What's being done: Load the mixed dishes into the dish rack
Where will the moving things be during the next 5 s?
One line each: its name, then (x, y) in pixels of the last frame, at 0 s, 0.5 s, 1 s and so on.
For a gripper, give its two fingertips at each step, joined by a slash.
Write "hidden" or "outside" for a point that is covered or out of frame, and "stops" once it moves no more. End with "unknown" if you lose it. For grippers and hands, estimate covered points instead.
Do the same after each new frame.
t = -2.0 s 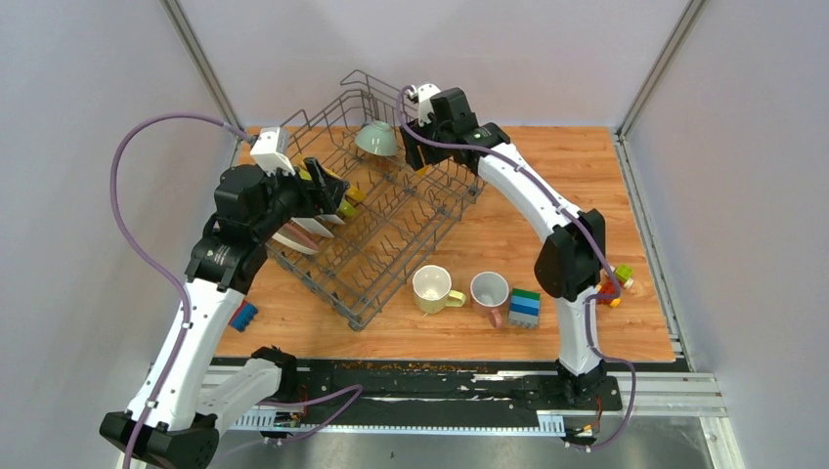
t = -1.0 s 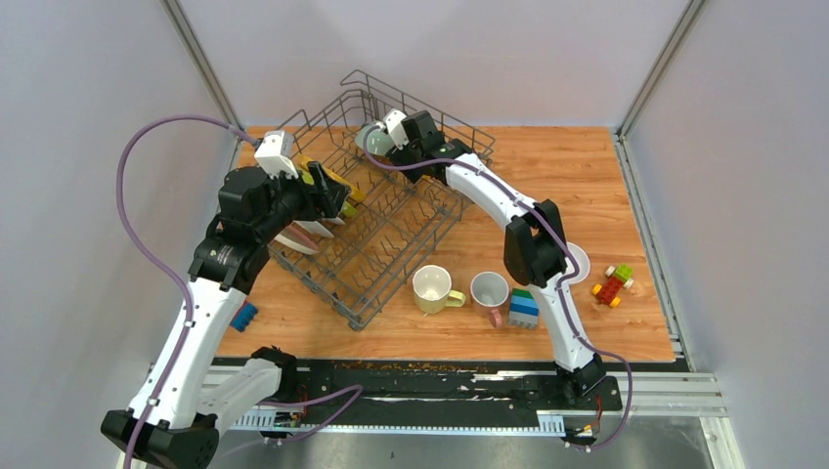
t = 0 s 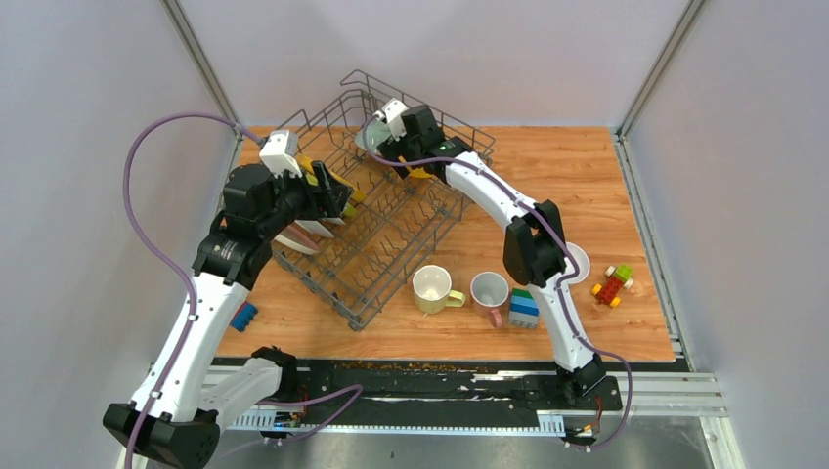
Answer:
white bowl: (566, 263) (566, 263) (566, 263) (566, 263) (566, 263) (566, 263) (563, 260) (562, 250) (558, 225) (514, 197) (450, 193)
robot's left gripper: (320, 188)/(350, 187) (321, 188)/(352, 188) (318, 187)/(352, 186) (317, 183)/(351, 181) (318, 183)/(352, 181) (319, 183)/(353, 181) (321, 184)/(355, 182) (327, 185)/(359, 184) (341, 186)/(371, 187) (365, 184)/(395, 189) (378, 184)/(408, 194)
robot's right gripper: (403, 164)/(426, 142) (409, 135)/(439, 124) (497, 148)/(532, 156) (572, 215)/(598, 243) (576, 265)/(590, 287) (574, 272)/(583, 286) (575, 279)/(577, 281) (571, 276)/(572, 278) (570, 246)/(571, 248) (529, 194)/(531, 195) (468, 194)/(469, 194)

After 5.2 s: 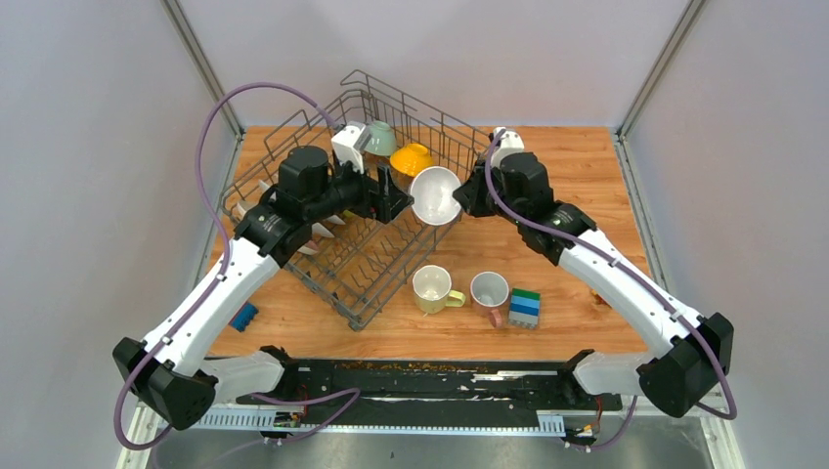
white bowl: (437, 196) (425, 193) (417, 193) (407, 196) (399, 197) (391, 195) stops
robot's left gripper: (383, 186)/(412, 198) (383, 193)/(406, 198) (387, 195)/(400, 196) (387, 194)/(387, 194) (385, 199)/(385, 199) (376, 191)/(376, 191) (386, 185)/(386, 185) stops
robot's right gripper: (456, 194)/(458, 194) (449, 192)/(451, 192) (442, 191)/(444, 191) (431, 193)/(433, 193) (417, 198)/(427, 197) (403, 201)/(426, 203) (413, 192)/(424, 193) (410, 196)/(418, 195) (407, 191)/(412, 190) (403, 188)/(409, 187) (397, 188)/(407, 189)

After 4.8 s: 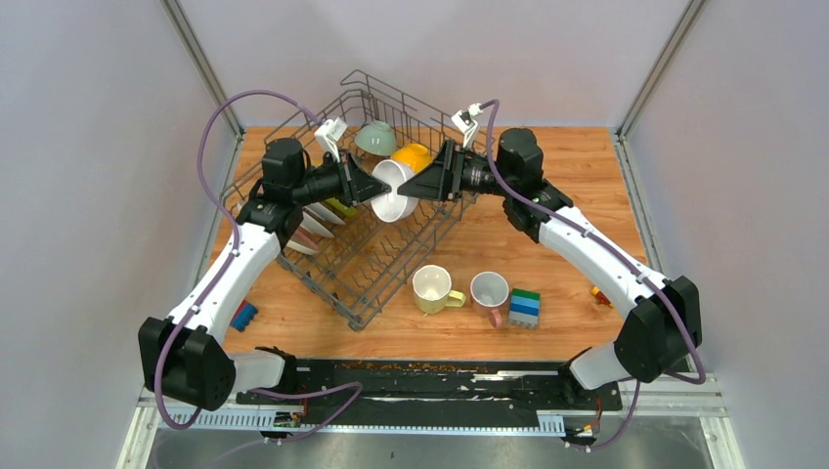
white bowl: (395, 190) (394, 190) (393, 191) (399, 191) (411, 186) (433, 173) (447, 174) (449, 175) hidden hidden hidden
robot's left gripper: (390, 187)/(390, 187) (387, 188)/(387, 188) (385, 186)/(388, 187) (380, 189)/(393, 190) (357, 188)/(381, 189) (337, 184)/(368, 184) stops
robot's right gripper: (398, 189)/(407, 190) (398, 188)/(408, 190) (396, 187)/(407, 189) (400, 188)/(414, 191) (407, 187)/(426, 189) (420, 172)/(443, 170) (436, 172)/(459, 163) (442, 176)/(462, 163) (442, 182)/(460, 167) (442, 184)/(461, 167) (446, 182)/(466, 163)

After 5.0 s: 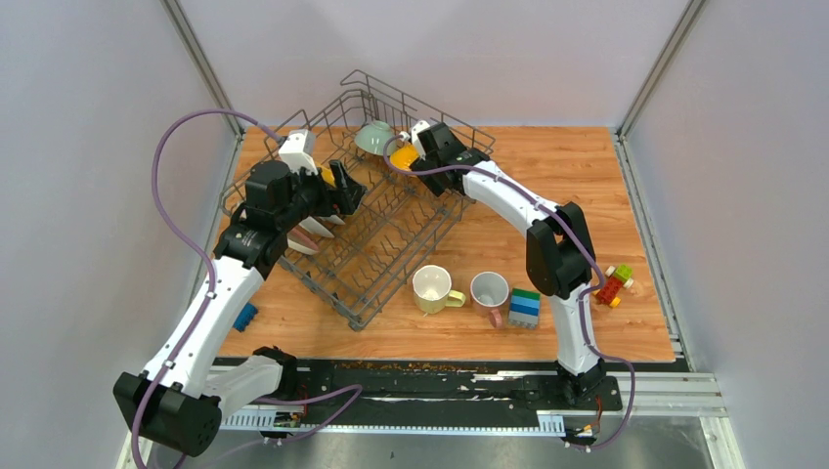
robot's right gripper: (445, 182)/(467, 163) (440, 182)/(463, 161) (436, 175)/(461, 155) (438, 179)/(466, 169) (436, 180)/(468, 178) (434, 180)/(466, 177) (430, 191)/(459, 178) (431, 183)/(451, 169) (429, 179)/(443, 164) (427, 178)/(445, 166) (420, 182)/(444, 165)

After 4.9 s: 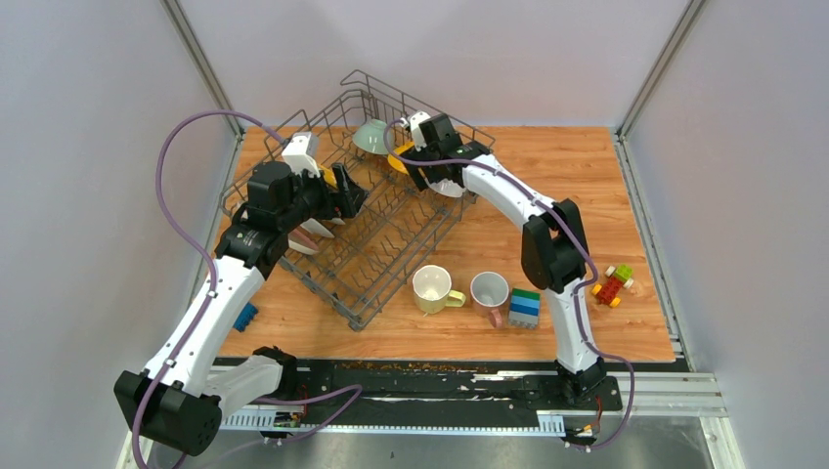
pale yellow mug: (434, 289) (434, 289) (434, 289) (434, 289) (434, 289) (434, 289) (436, 291) (440, 297) (441, 289) (436, 262) (434, 233)
robot's left gripper: (335, 191)/(367, 192) (335, 191)/(367, 192) (334, 196)/(366, 199) (336, 210)/(366, 220) (355, 237)/(383, 251) (350, 237)/(380, 249) (348, 236)/(379, 248) (349, 236)/(379, 248) (354, 229)/(382, 245) (371, 233)/(393, 253) (385, 237)/(403, 257)
robot's right gripper: (421, 181)/(445, 165) (414, 173)/(441, 157) (425, 205)/(452, 195) (442, 275)/(459, 270) (437, 274)/(453, 270) (433, 282)/(445, 276) (442, 284)/(445, 283) (448, 294)/(451, 292) (450, 281)/(453, 279) (447, 254)/(450, 253) (449, 222)/(451, 222)

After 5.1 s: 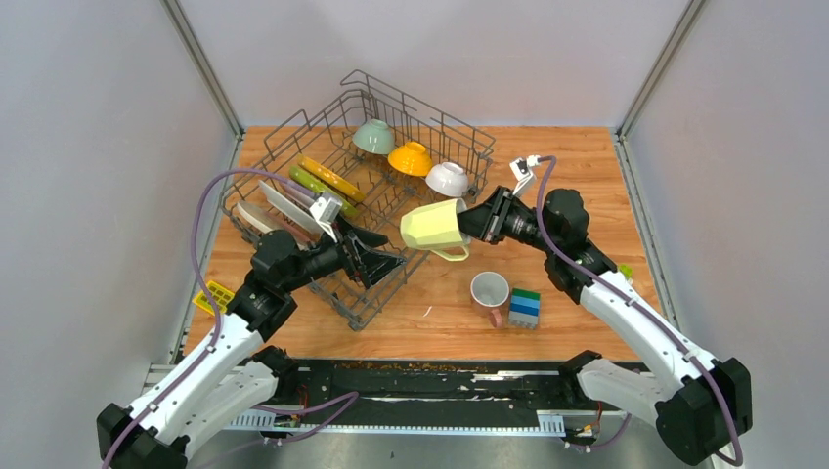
pale yellow mug: (434, 228) (430, 234) (428, 235) (425, 236) (423, 237) (422, 237) (418, 234) (415, 231) (404, 228) (386, 225) (368, 222)
robot's left gripper: (388, 238)/(405, 256) (402, 230)/(410, 243) (411, 229)/(413, 242) (415, 232)/(417, 245) (415, 234)/(420, 246) (414, 233)/(419, 245) (414, 232)/(417, 242) (407, 232)/(415, 238) (388, 223)/(399, 225) (371, 215)/(390, 217) (346, 216)/(374, 222)
robot's right gripper: (447, 220)/(448, 220) (438, 226)/(439, 226) (435, 227)/(435, 226) (433, 224)/(433, 223) (428, 226)/(428, 225) (428, 226)/(428, 225) (428, 225)/(428, 225) (424, 227)/(426, 227) (422, 224)/(425, 227) (424, 223)/(430, 228) (432, 223)/(439, 226)

